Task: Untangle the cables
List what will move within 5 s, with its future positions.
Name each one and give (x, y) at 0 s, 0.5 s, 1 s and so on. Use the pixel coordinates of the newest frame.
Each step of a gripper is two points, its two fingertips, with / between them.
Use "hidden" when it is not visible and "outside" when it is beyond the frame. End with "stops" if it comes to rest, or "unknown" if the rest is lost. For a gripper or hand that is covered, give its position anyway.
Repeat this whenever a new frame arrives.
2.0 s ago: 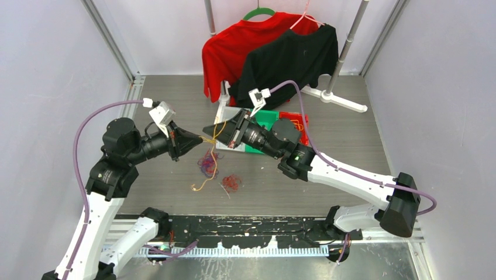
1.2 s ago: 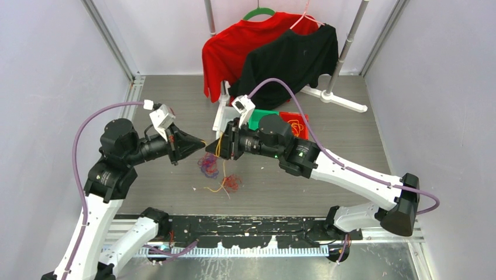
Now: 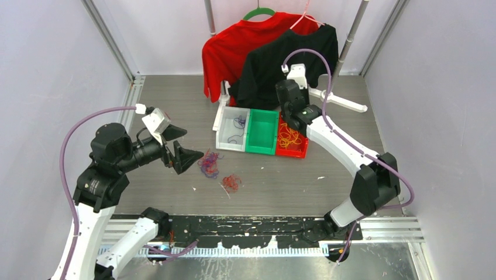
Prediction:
robot's right gripper: (305, 98)/(305, 98) (293, 118)/(293, 118) (289, 131)/(293, 130) (287, 129)/(300, 127) (286, 122)/(291, 122) (291, 135)/(291, 135) (293, 133)/(294, 133) (288, 120)/(288, 120) (285, 130)/(285, 130) (274, 112)/(285, 115) (233, 175)/(244, 170)

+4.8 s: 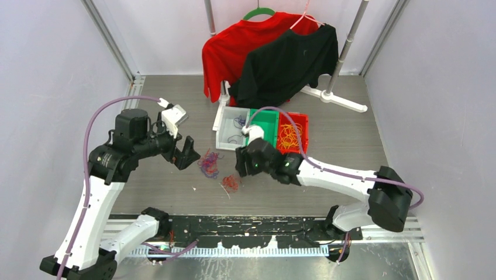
thin red cable: (231, 183) (229, 182) (229, 178) (222, 173) (213, 167) (214, 168) (218, 161) (228, 157) (226, 158) (220, 158) (207, 175)
thin red cable: (231, 183) (229, 182) (229, 178) (222, 174) (213, 170) (213, 170) (209, 164) (212, 161) (213, 161) (212, 161) (202, 200)
robot's left gripper: (183, 138)/(200, 155) (183, 147)/(200, 164) (185, 151)/(199, 170) (196, 158)/(207, 177) (206, 164)/(210, 172) (205, 166)/(205, 167) (198, 161)/(198, 162) (190, 160)/(191, 160) (196, 163)/(203, 184) (206, 156)/(213, 174) (211, 158)/(215, 167)
robot's right gripper: (237, 166)/(250, 161) (230, 175)/(237, 172) (237, 171)/(237, 171) (228, 163)/(228, 163) (217, 164)/(217, 164) (233, 167)/(233, 167) (254, 161)/(254, 161) (278, 150)/(278, 150) (252, 151)/(252, 151) (230, 152)/(230, 152) (216, 153)/(216, 153)

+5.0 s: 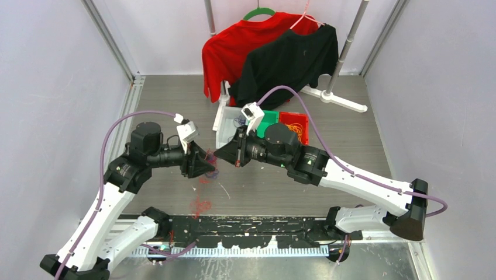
thin red cable: (205, 176) (206, 170) (208, 166) (210, 164) (208, 164) (208, 164) (208, 165) (209, 163) (206, 160) (200, 154) (201, 150)
thin red cable: (201, 204) (199, 196) (207, 190) (217, 185) (211, 180) (213, 189) (214, 198) (218, 190) (212, 189) (212, 179) (234, 198)
robot's left gripper: (212, 158)/(215, 167) (213, 158)/(213, 159) (216, 154)/(216, 155) (215, 158)/(215, 158) (214, 156)/(214, 157) (212, 152)/(212, 153) (210, 149)/(210, 150) (208, 148)/(208, 149) (208, 147)/(208, 148) (206, 139)/(206, 140) (196, 136)/(196, 137)
robot's right gripper: (215, 153)/(215, 153) (219, 159)/(231, 150) (214, 182)/(219, 161) (204, 170)/(205, 163) (200, 170)/(201, 166) (205, 176)/(207, 169) (211, 178)/(214, 169) (219, 181)/(224, 164) (204, 180)/(208, 163) (197, 181)/(200, 172) (222, 193)/(226, 188)

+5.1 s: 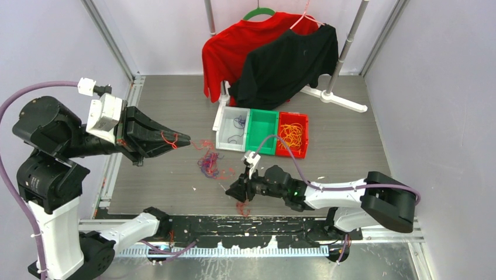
thin red cable: (201, 149) (201, 152) (208, 150) (214, 151) (238, 139) (261, 121) stops
robot's left gripper: (193, 137)/(193, 137) (194, 137)/(194, 138) (207, 139)/(208, 140) (210, 141)/(210, 141) (213, 137)/(221, 158) (203, 144)/(211, 168) (191, 142)/(202, 166) stops
robot's right gripper: (226, 192)/(230, 186) (228, 186)/(237, 174) (222, 172)/(231, 152) (213, 159)/(214, 157) (232, 133)/(232, 133) (269, 119)/(269, 119) (273, 120)/(273, 120) (268, 122)/(269, 122) (259, 124)/(270, 122) (243, 157)/(257, 151) (239, 203)/(249, 195)

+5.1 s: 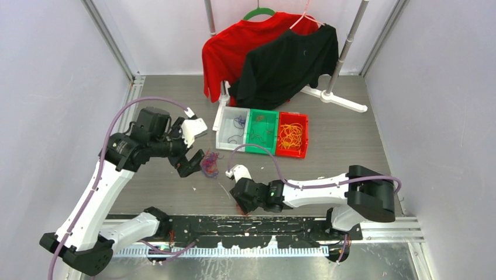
thin red cable: (243, 207) (247, 171) (261, 138) (266, 136) (267, 136) (267, 136) (267, 136) (267, 136) (267, 136) hidden hidden
long red cable: (209, 162) (209, 162) (209, 162) (209, 162) (209, 162) (209, 162) (209, 162) (209, 162) (209, 163) (199, 165) (199, 164)
purple cable: (208, 166) (208, 166) (208, 166) (208, 166) (208, 166) (208, 166) (208, 166) (209, 166) (209, 166) (200, 172) (202, 175)
robot's left gripper: (190, 146)/(202, 168) (184, 145)/(198, 165) (181, 146)/(198, 160) (178, 147)/(194, 157) (175, 148)/(190, 158) (173, 151)/(188, 162) (171, 151)/(187, 163) (171, 153)/(186, 165) (172, 154)/(187, 166) (181, 148)/(194, 162) (193, 150)/(201, 161)
robot's right gripper: (241, 204)/(249, 197) (249, 179)/(250, 179) (273, 126)/(273, 126) (257, 119)/(272, 117) (210, 159)/(222, 153) (203, 153)/(214, 149) (204, 154)/(213, 153) (205, 154)/(210, 153) (202, 150)/(202, 150) (190, 148)/(190, 148) (189, 138)/(189, 138)

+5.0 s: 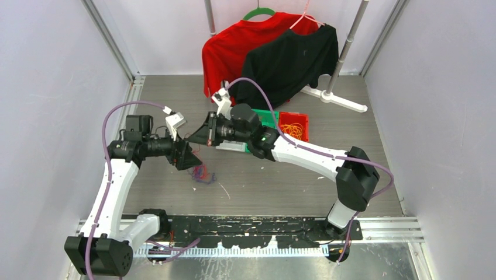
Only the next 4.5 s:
long red cable: (199, 165) (201, 153) (197, 146) (196, 152) (193, 150) (193, 151) (193, 150) (190, 136) (193, 130) (197, 135)
purple cable: (202, 176) (207, 168) (203, 165) (201, 174) (200, 178) (203, 187) (205, 196) stops
robot's left gripper: (192, 150)/(201, 161) (199, 152)/(199, 152) (196, 147)/(196, 148) (195, 151)/(196, 151) (195, 146)/(195, 146) (190, 134)/(190, 135) (184, 119)/(185, 120) (160, 83)/(161, 83) (165, 85)/(165, 86) (182, 111)/(182, 111)
robot's right gripper: (189, 139)/(189, 139) (188, 133)/(190, 134) (205, 138)/(213, 135) (193, 155)/(203, 149) (185, 158)/(196, 151) (197, 166)/(209, 160) (205, 170)/(218, 164) (210, 168)/(223, 159) (207, 159)/(218, 146) (200, 146)/(213, 129)

